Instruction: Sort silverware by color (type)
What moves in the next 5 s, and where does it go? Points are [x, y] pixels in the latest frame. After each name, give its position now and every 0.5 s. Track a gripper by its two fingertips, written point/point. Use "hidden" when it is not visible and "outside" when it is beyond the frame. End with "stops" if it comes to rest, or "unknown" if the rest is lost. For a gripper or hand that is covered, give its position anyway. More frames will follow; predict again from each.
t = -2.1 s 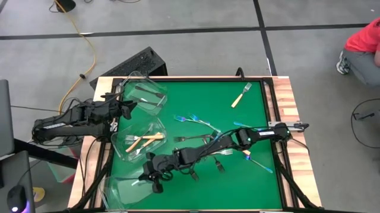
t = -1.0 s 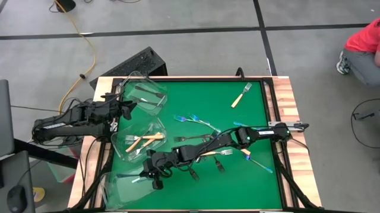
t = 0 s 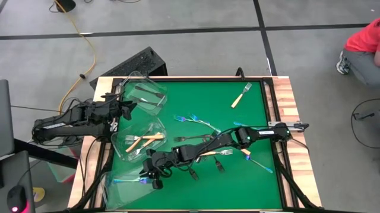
iridescent fork: [258, 163] [258, 163] [258, 163] [258, 163] [258, 163] [258, 163] [258, 163] [258, 163] [253, 163] [242, 160] [216, 157]
robot's right gripper: [139, 177]/[139, 173] [143, 157]/[143, 153] [192, 131]/[194, 128] [219, 155]/[221, 152] [265, 173]/[267, 171] [263, 169]/[268, 165] [254, 165]/[261, 160] [254, 163]/[257, 160] [255, 163]/[256, 163] [240, 163]/[240, 163] [213, 157]/[213, 157]

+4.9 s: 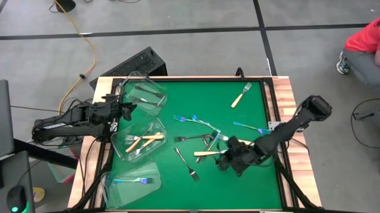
iridescent fork: [224, 157] [186, 155] [157, 152] [143, 162] [144, 167] [142, 167] [142, 167] [140, 168] [139, 171] [135, 179] [134, 182]
robot's right gripper: [219, 156]/[219, 156] [183, 157]/[183, 157] [149, 149]/[149, 149] [135, 163]/[135, 163] [141, 170]/[141, 170] [143, 168]/[143, 168] [142, 168]/[142, 168] [143, 168]/[142, 167] [142, 169]/[141, 165] [139, 167]/[138, 161] [151, 127]/[151, 120]

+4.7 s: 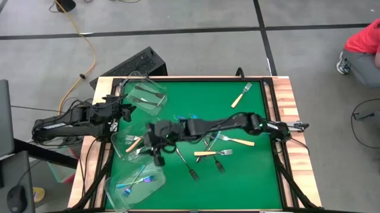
robot's left gripper: [131, 105]/[135, 107] [132, 106]/[136, 108] [132, 107]/[136, 109] [132, 108]/[136, 110] [130, 105]/[134, 107] [128, 105]/[133, 107] [128, 105]/[133, 107] [128, 105]/[133, 106] [128, 105]/[133, 106] [130, 103]/[134, 104] [127, 103]/[127, 107]
robot's right gripper: [138, 154]/[137, 148] [166, 111]/[167, 104] [209, 90]/[214, 86] [217, 102]/[221, 98] [208, 122]/[211, 118] [197, 138]/[197, 134] [189, 135]/[189, 130] [186, 142]/[185, 134] [187, 142]/[187, 134] [191, 142]/[191, 138] [190, 140]/[190, 140]

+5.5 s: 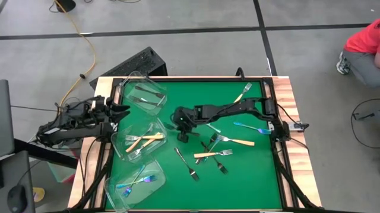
black fork: [180, 130] [186, 127] [189, 124] [191, 122] [181, 111] [168, 98] [154, 85] [149, 79] [146, 78] [140, 85] [142, 89]
robot's left gripper: [130, 108]/[130, 112] [130, 107]/[130, 111] [129, 105]/[130, 109] [128, 103]/[130, 107] [137, 106]/[138, 110] [135, 102]/[135, 106] [133, 99]/[133, 102] stops
robot's right gripper: [177, 131]/[177, 130] [182, 127]/[182, 127] [187, 124]/[187, 124] [187, 124]/[187, 124] [183, 118]/[183, 117] [171, 103]/[171, 103] [152, 84]/[152, 84] [150, 75]/[150, 75] [148, 75]/[148, 75] [141, 83]/[141, 83] [145, 91]/[145, 91]

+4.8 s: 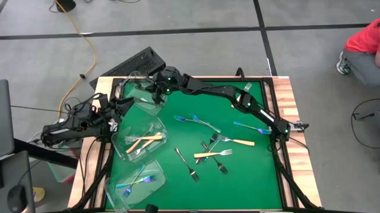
black fork: [141, 88] [144, 91] [145, 94] [145, 98] stops
robot's right gripper: [145, 89]/[145, 89] [145, 91]/[145, 90] [145, 91]/[145, 91] [145, 94]/[145, 93] [145, 94]/[145, 94] [144, 83]/[145, 81] [155, 66]/[156, 64] [165, 68]/[166, 66] [176, 68]/[176, 65] [186, 70]/[186, 68] [202, 77]/[202, 75]

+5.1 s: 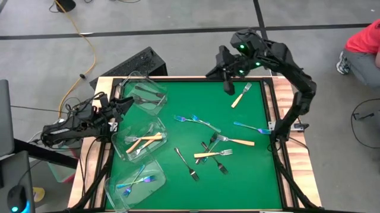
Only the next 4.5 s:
robot's right gripper: [206, 78]/[206, 76] [221, 87]/[221, 84] [222, 99]/[222, 97] [220, 105]/[220, 103] [239, 94]/[239, 92] [263, 88]/[263, 86] [257, 95]/[257, 93] [247, 102]/[247, 101] [231, 119]/[231, 118] [219, 136]/[219, 135]

